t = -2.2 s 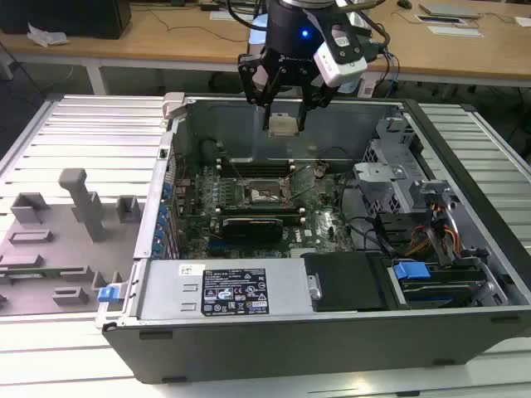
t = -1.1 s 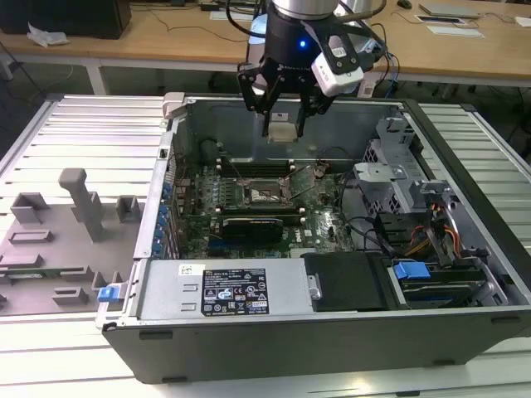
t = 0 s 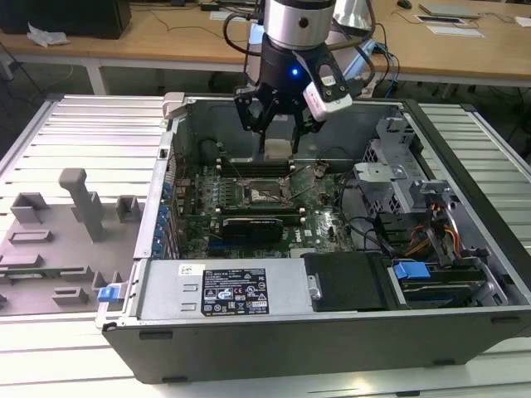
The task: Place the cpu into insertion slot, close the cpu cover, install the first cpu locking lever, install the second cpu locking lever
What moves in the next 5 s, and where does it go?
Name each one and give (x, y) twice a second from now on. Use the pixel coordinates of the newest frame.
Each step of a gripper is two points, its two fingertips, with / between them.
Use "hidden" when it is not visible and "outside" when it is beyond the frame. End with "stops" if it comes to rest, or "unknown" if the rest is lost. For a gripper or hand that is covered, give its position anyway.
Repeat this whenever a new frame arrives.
square silver CPU: (278, 148) (277, 152) (276, 155) (276, 159) (275, 163) (275, 165) (275, 167) stops
gripper: (292, 151)/(264, 151) (291, 155)/(264, 154) (291, 157)/(264, 157) (290, 162)/(263, 161) (288, 166)/(262, 166) (289, 169)/(263, 166) (290, 170)/(264, 166) (291, 172)/(265, 166) (291, 174)/(266, 166) stops

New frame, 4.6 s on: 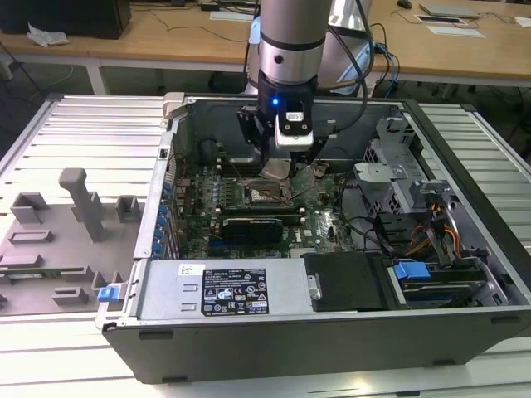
square silver CPU: (276, 169) (277, 170) (277, 172) (278, 173) (278, 174) (279, 174) (279, 176) (280, 177) stops
gripper: (291, 176)/(267, 167) (291, 177)/(268, 167) (291, 179)/(270, 168) (291, 181)/(271, 168) (291, 183)/(273, 169) (291, 185)/(274, 170) (290, 186)/(276, 170) (289, 189)/(277, 172) (288, 190)/(279, 173) (287, 193)/(281, 175) (286, 195)/(281, 177)

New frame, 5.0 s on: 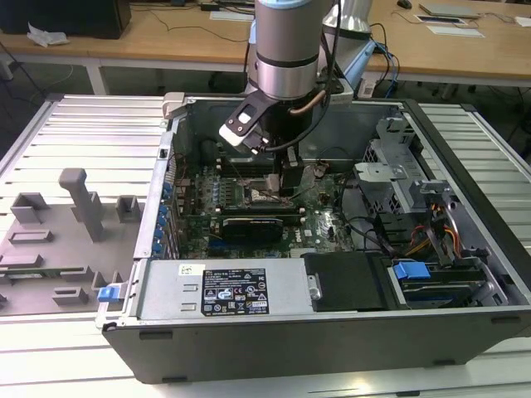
square silver CPU: (280, 182) (278, 181) (277, 180) (275, 180) (273, 181) (272, 181) (270, 182) (270, 182) (268, 184) stops
gripper: (286, 195)/(281, 177) (285, 194)/(281, 176) (283, 194)/(279, 176) (281, 192)/(277, 175) (278, 193)/(275, 176) (276, 194)/(273, 177) (275, 194)/(272, 177) (273, 194)/(271, 177) (271, 196)/(269, 179) stops

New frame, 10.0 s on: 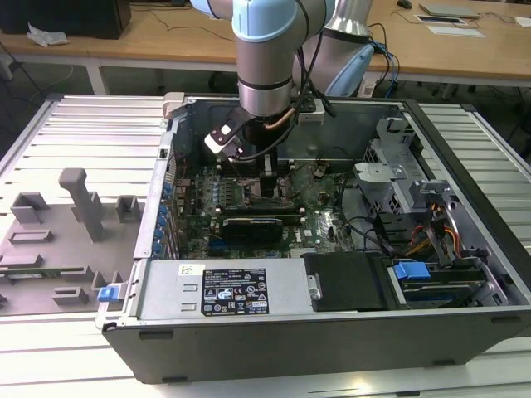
gripper: (268, 196)/(267, 184) (268, 194)/(267, 187) (267, 191)/(267, 190) (267, 191)/(267, 191) (267, 191)/(267, 191) (267, 191)/(267, 191) (267, 191)/(267, 191) (268, 186)/(268, 186) (269, 180)/(269, 180) (269, 173)/(269, 173) (267, 173)/(267, 172)

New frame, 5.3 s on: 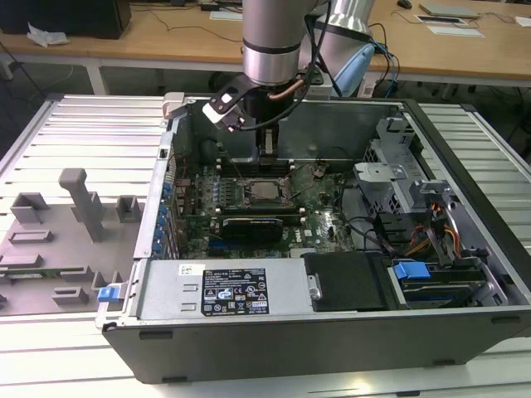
gripper: (265, 173)/(265, 172) (270, 173)/(270, 172) (270, 172)/(270, 171) (270, 172)/(270, 171) (270, 172)/(270, 171) (270, 170)/(270, 170) (278, 170)/(278, 170) (287, 170)/(287, 170) (298, 170)/(298, 170) (308, 170)/(308, 169) (319, 170)/(319, 169)

